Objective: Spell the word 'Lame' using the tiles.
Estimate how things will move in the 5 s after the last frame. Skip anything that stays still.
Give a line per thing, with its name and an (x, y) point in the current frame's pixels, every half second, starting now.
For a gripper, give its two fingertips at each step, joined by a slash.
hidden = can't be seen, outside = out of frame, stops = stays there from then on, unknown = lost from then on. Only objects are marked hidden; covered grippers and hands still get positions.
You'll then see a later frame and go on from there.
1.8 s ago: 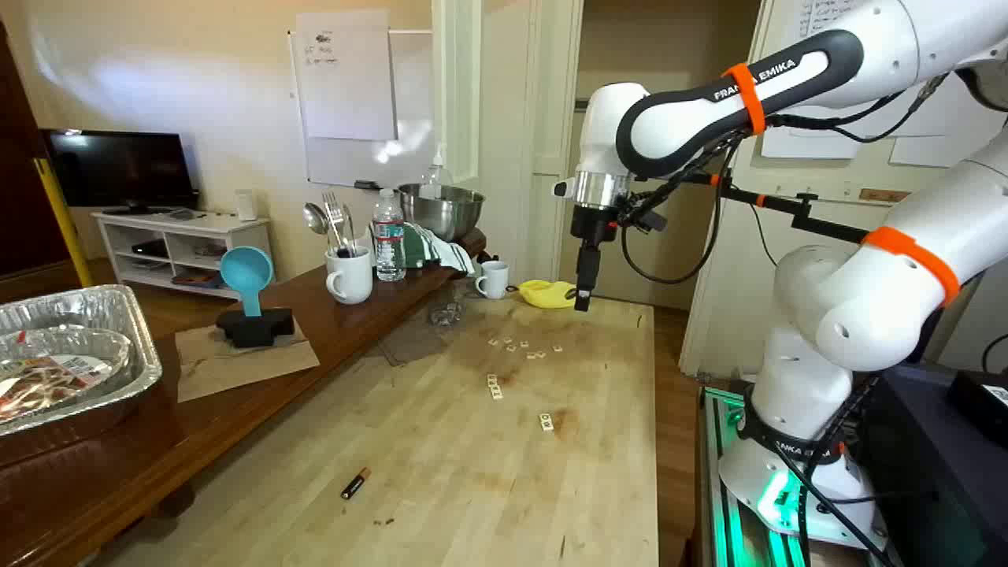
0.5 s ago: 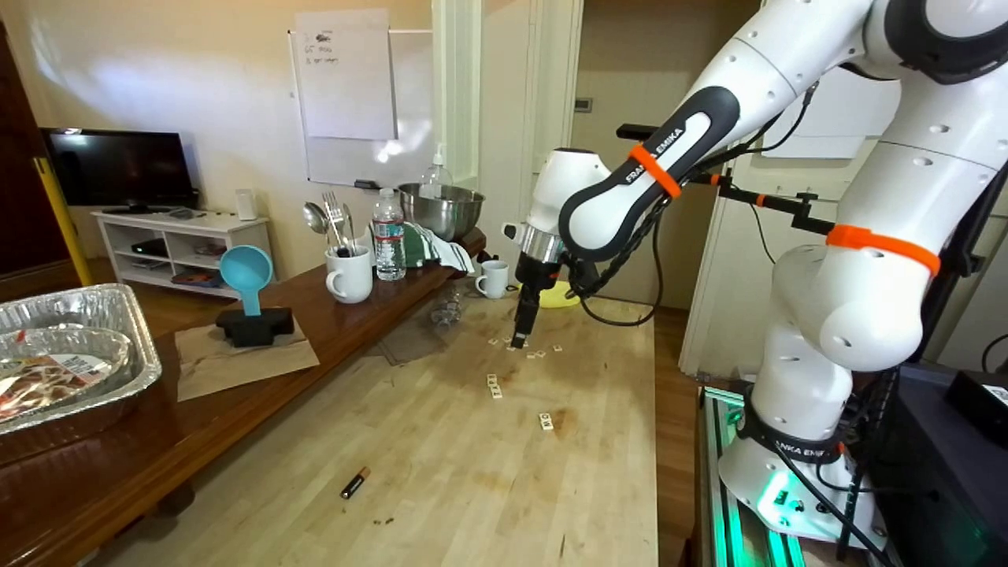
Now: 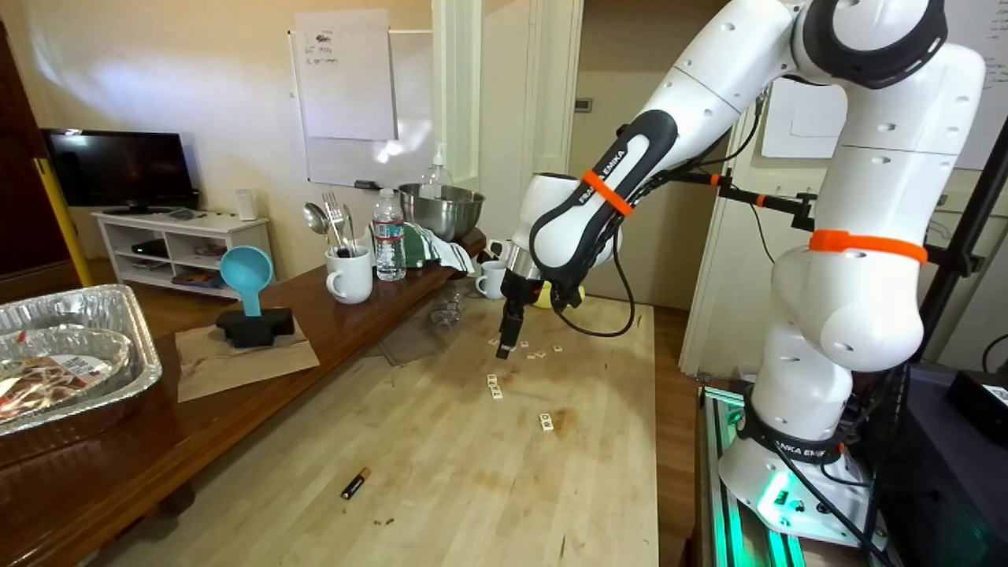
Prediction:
gripper: (503, 334)/(502, 357) (501, 333)/(499, 358) (502, 349)/(499, 368) (491, 366)/(491, 369) (487, 372)/(486, 372) (484, 374)/(484, 374) (486, 371)/(486, 372) (492, 361)/(492, 361) (487, 365)/(487, 365) stops

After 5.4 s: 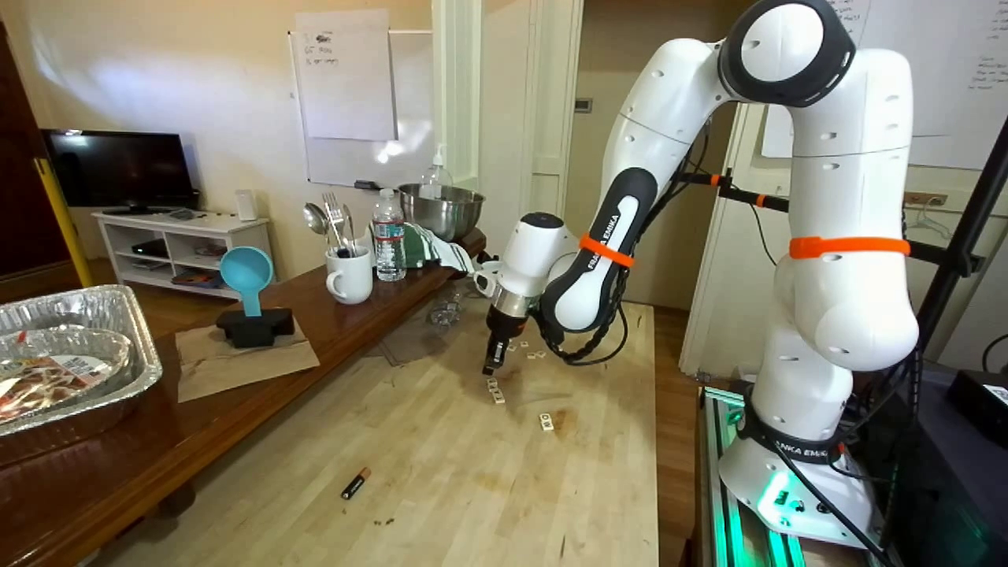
white letter tile: (491, 378) (491, 379) (491, 377) (492, 370) (504, 351) (511, 347) (513, 346) (513, 345) (513, 345) (513, 345) hidden
gripper: (487, 372)/(486, 373) (488, 376)/(488, 377) (488, 379)/(488, 379) (489, 367)/(489, 367) (503, 349)/(503, 349) (511, 343)/(511, 343) (511, 338)/(511, 338) (518, 342)/(518, 343) (522, 347)/(522, 348) (526, 351)/(526, 351) (526, 356)/(526, 356)

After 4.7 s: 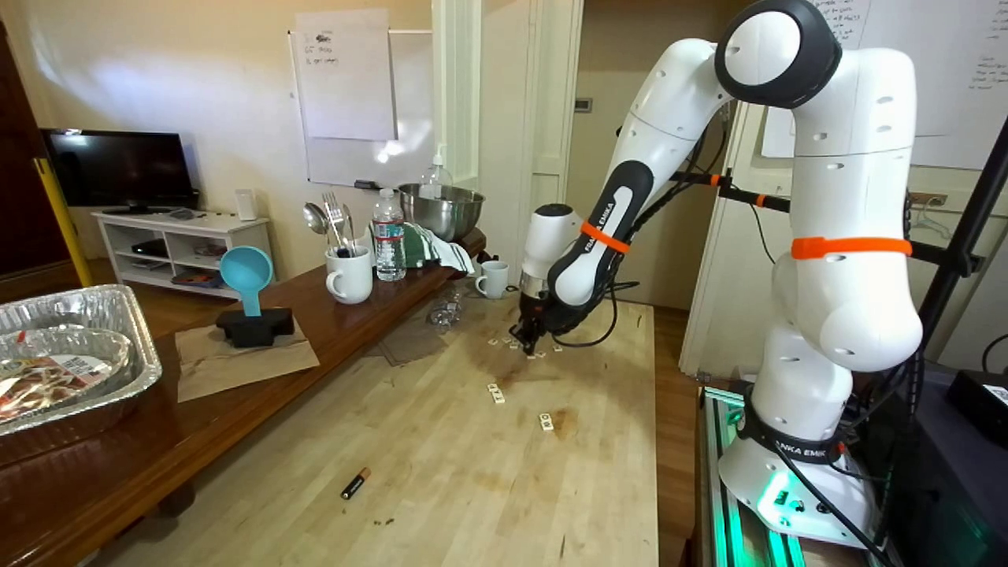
white letter tile: (531, 356) (531, 356) (531, 356) (531, 356) (527, 357) (520, 358) (513, 360) stops
gripper: (528, 352)/(528, 353) (524, 359)/(524, 359) (523, 358)/(523, 358) (527, 352)/(527, 352) (527, 353)/(527, 354) (521, 355)/(521, 355) (509, 357)/(509, 357) (504, 361)/(504, 361) stops

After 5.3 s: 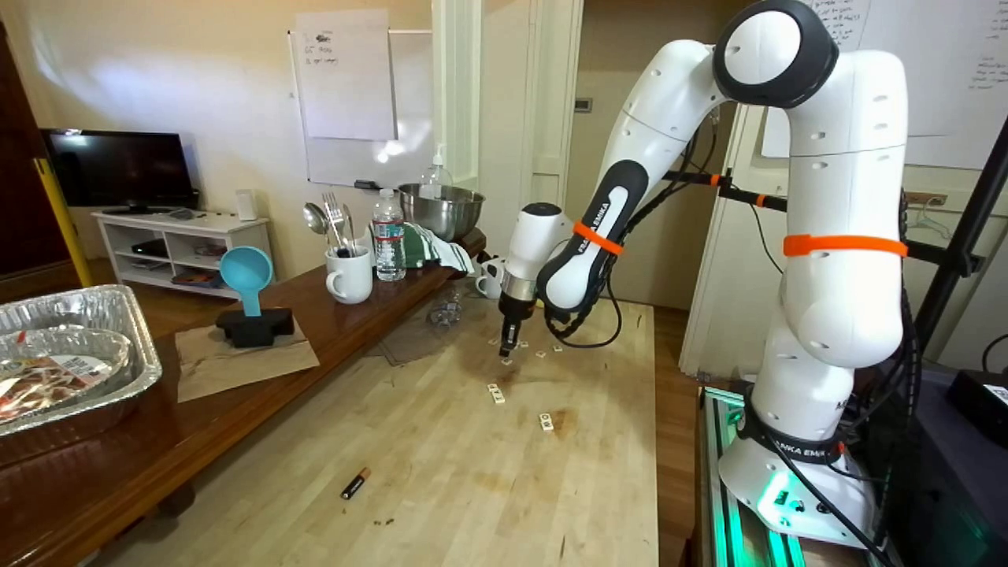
gripper: (503, 354)/(503, 355) (508, 353)/(508, 354) (508, 357)/(508, 357) (504, 356)/(504, 356) (500, 357)/(500, 357) (497, 358)/(497, 359) (492, 362)/(492, 362) stops

